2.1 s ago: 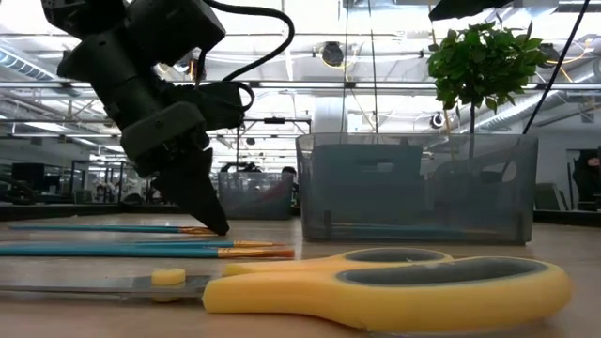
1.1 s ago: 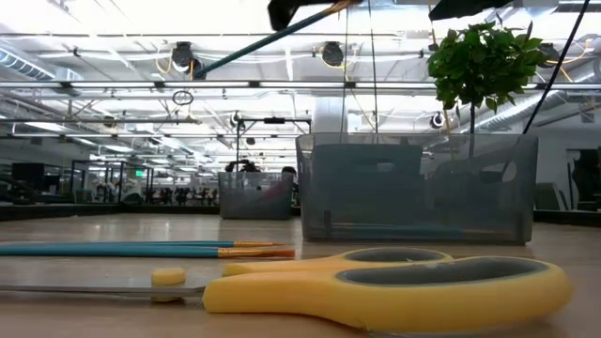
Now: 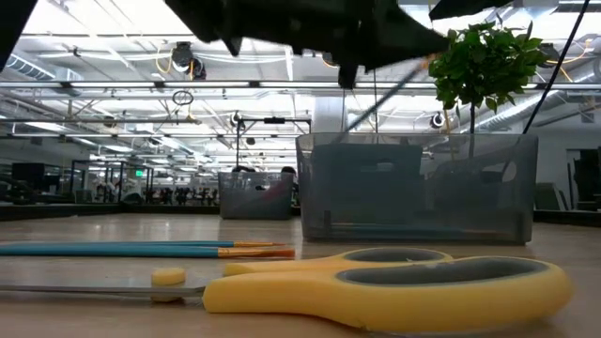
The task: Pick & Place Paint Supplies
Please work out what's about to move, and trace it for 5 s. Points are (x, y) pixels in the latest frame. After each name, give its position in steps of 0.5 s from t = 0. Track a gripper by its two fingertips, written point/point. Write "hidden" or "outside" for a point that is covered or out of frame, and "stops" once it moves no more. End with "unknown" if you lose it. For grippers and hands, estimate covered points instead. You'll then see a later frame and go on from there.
teal paintbrush: (377, 105) (376, 148) (371, 158) (370, 160) (370, 160) (388, 189) (406, 218) (413, 231) stops
robot's left gripper: (440, 40)/(441, 39) (447, 80)/(448, 80) (437, 102)/(438, 101) (436, 103)/(436, 103) (436, 102)/(437, 102) (436, 104)/(436, 104) (409, 95)/(420, 82) (285, 84)/(282, 67) (236, 118)/(240, 108) (225, 139)/(211, 115) (236, 204)/(213, 192)
robot's right gripper: (432, 21)/(437, 19) (432, 21)/(437, 19) (432, 21)/(437, 19) (432, 21)/(437, 19) (432, 21)/(436, 19) (431, 23)/(435, 22) (431, 24)/(435, 22) (420, 16)/(425, 16) outside outside outside

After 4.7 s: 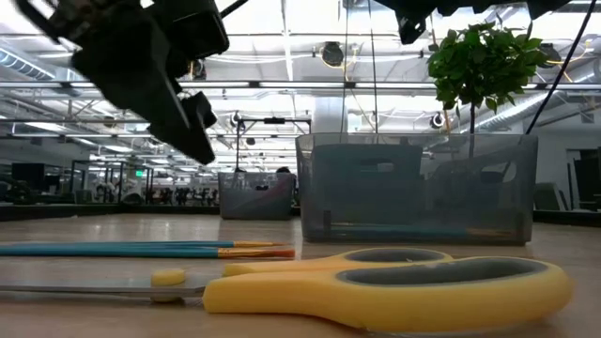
wide teal paintbrush: (130, 251) (130, 251) (130, 252) (130, 252) (129, 251) (127, 239) (131, 240) (121, 241) (124, 243) (124, 261) (124, 261)
fine-tipped teal paintbrush: (152, 243) (152, 244) (154, 246) (154, 249) (154, 249) (156, 248) (165, 245) stops
robot's left gripper: (214, 159)/(189, 132) (251, 231)/(236, 230) (250, 226)/(233, 226) (224, 206)/(189, 198) (239, 180)/(203, 170) (271, 259)/(237, 279) (244, 283)/(218, 302) (233, 293)/(229, 296) (239, 289)/(220, 304) (246, 257)/(225, 268) (261, 247)/(245, 256)

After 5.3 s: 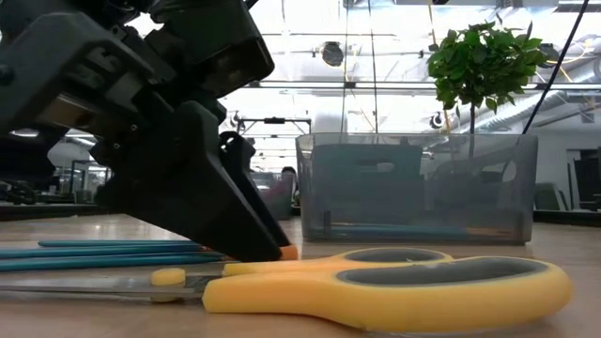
wide teal paintbrush: (124, 261) (124, 255) (122, 218) (207, 55) (286, 47) (328, 45) (325, 29) (326, 28) (355, 52) (404, 91) (453, 131)
slim teal paintbrush: (139, 250) (139, 250) (228, 236) (250, 234) stops
fine-tipped teal paintbrush: (166, 243) (166, 243) (242, 235) (262, 234) stops
robot's left gripper: (275, 266)/(263, 278) (265, 280)/(261, 284) (282, 244)/(282, 244) outside outside outside outside outside outside (309, 101)/(307, 90) (279, 139)/(278, 134)
robot's right gripper: outside outside outside outside outside (393, 30)/(394, 34) (345, 2)/(342, 27) (335, 3)/(332, 17) (338, 10)/(338, 10) (404, 55)/(404, 55) (439, 110)/(438, 112)

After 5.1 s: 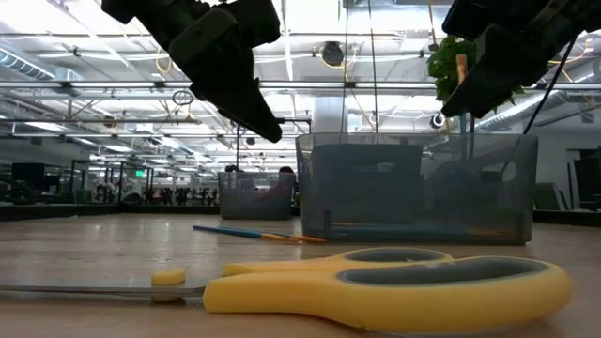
wide teal paintbrush: (463, 139) (435, 197) (419, 233) stops
slim teal paintbrush: (247, 234) (247, 234) (247, 234) (247, 234) (247, 234) (247, 234) (247, 235) (228, 235) (196, 238) (164, 240) (124, 242)
fine-tipped teal paintbrush: (266, 234) (266, 234) (266, 234) (266, 234) (266, 234) (265, 234) (264, 235) (261, 236) (256, 237) (238, 239) (211, 242)
robot's left gripper: (279, 139)/(279, 134) (280, 138)/(280, 133) (285, 133)/(286, 127) (282, 136)/(283, 129) (241, 173)/(221, 172) (255, 219)/(236, 227) (233, 247)/(214, 249) (201, 262)/(192, 256) (202, 262)/(178, 263) (192, 248)/(156, 247) (201, 224)/(165, 221)
robot's right gripper: (442, 115)/(440, 118) (426, 96)/(424, 100) (388, 14)/(378, 36) (389, 12)/(377, 37) (391, 20)/(380, 43) stops

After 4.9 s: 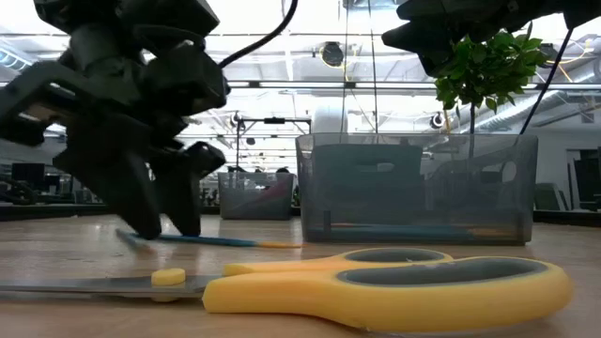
slim teal paintbrush: (134, 242) (83, 243) (32, 243) (2, 244) (1, 243) (38, 224) (135, 166) (235, 83) (295, 35) (298, 41) (301, 46)
fine-tipped teal paintbrush: (214, 241) (198, 244) (182, 247) (172, 249) stops
robot's left gripper: (192, 239)/(152, 238) (207, 174)/(160, 163) (63, 147)/outside outside outside outside (202, 103)/(201, 102) outside outside outside outside
robot's right gripper: (392, 22)/(380, 45) (392, 22)/(380, 45) (392, 23)/(380, 45) (392, 22)/(380, 45) (392, 22)/(380, 45) (392, 22)/(380, 45) (392, 22)/(380, 45) (391, 24)/(379, 46) (389, 25)/(377, 46) (330, 14)/(329, 36) outside/(311, 24)

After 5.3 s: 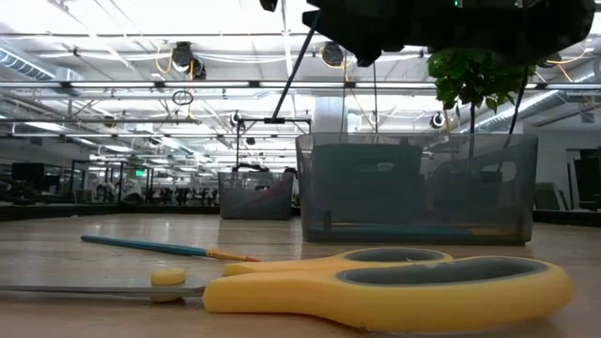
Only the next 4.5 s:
slim teal paintbrush: (303, 50) (313, 58) (322, 66) (337, 77) (371, 95) (425, 117) (454, 153) (418, 230) stops
robot's left gripper: outside outside outside outside (229, 87)/(232, 75) (225, 130)/(227, 124) (226, 130)/(227, 124) (227, 129)/(228, 124) (225, 127)/(226, 121) (250, 89)/(246, 71)
robot's right gripper: (303, 5)/(300, 25) (301, 15)/(301, 16) (305, 27)/(305, 27) (328, 32)/(328, 32) (347, 35)/(347, 35) (389, 77)/(389, 77) (428, 120)/(428, 121) (425, 113)/(419, 121) (398, 59)/(388, 75) (387, 31)/(377, 49)

